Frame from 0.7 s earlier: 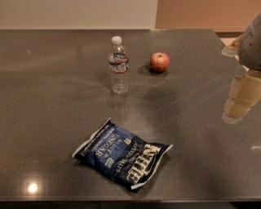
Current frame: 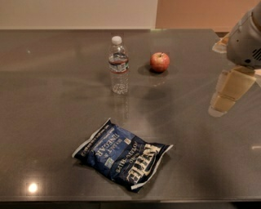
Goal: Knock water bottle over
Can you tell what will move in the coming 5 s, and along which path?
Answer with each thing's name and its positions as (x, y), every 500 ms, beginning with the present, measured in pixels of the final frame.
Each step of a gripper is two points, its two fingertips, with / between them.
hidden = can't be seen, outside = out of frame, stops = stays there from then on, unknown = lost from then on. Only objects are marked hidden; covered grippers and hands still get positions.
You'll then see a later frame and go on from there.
clear plastic water bottle: (119, 67) (119, 67) (119, 67) (119, 67) (119, 67) (119, 67) (119, 66) (120, 65) (123, 64) (137, 64) (150, 70)
robot gripper: (215, 113)/(215, 49) (188, 104)/(193, 46) (162, 95)/(172, 44) (141, 87)/(155, 42) (130, 84)/(145, 42) (120, 80)/(135, 42) (114, 73)/(124, 49) (113, 67)/(117, 55) (115, 65)/(120, 53) (130, 67)/(132, 55) (144, 74)/(144, 62)

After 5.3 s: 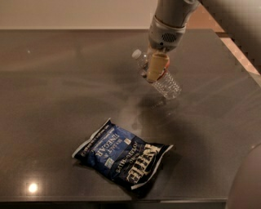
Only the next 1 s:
clear plastic water bottle: (157, 75) (159, 82) (158, 86)
robot gripper: (151, 80)/(150, 67) (153, 88)/(152, 75) (152, 95)/(148, 80)

